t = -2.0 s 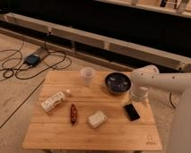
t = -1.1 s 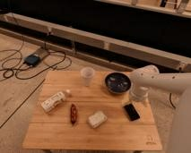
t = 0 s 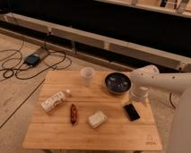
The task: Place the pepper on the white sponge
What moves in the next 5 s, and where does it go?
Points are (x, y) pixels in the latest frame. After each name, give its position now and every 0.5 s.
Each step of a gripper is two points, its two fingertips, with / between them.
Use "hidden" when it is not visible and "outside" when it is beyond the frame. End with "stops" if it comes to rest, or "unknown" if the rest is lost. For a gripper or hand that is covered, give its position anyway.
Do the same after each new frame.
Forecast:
robot's right gripper: (124, 107)/(145, 107) (124, 107)/(145, 107) (123, 107)/(144, 107) (110, 111)/(130, 109) (92, 121)/(113, 116) (78, 124)/(98, 116) (67, 125)/(87, 114) (64, 123)/(83, 112) (64, 120)/(82, 111) (67, 119)/(78, 113) (73, 114)/(75, 113)

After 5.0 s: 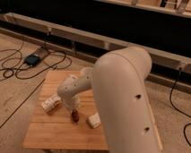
dark red pepper: (74, 113) (81, 108) (94, 104) (98, 110) (101, 114) (100, 116) (99, 117) (99, 116) (99, 116) (100, 116) (100, 116)
robot's right gripper: (73, 114)/(75, 113) (80, 109)/(82, 108) (92, 105)/(93, 104) (98, 109)/(99, 109) (100, 114)/(101, 114) (99, 117)/(100, 116) (98, 117)/(99, 117) (97, 116)/(98, 116) (94, 118)/(102, 114) (89, 120)/(106, 111) (90, 120)/(106, 112)

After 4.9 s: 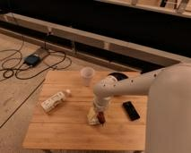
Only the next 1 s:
robot's right gripper: (90, 120)/(106, 112) (90, 119)/(106, 111) (90, 114)/(107, 105)

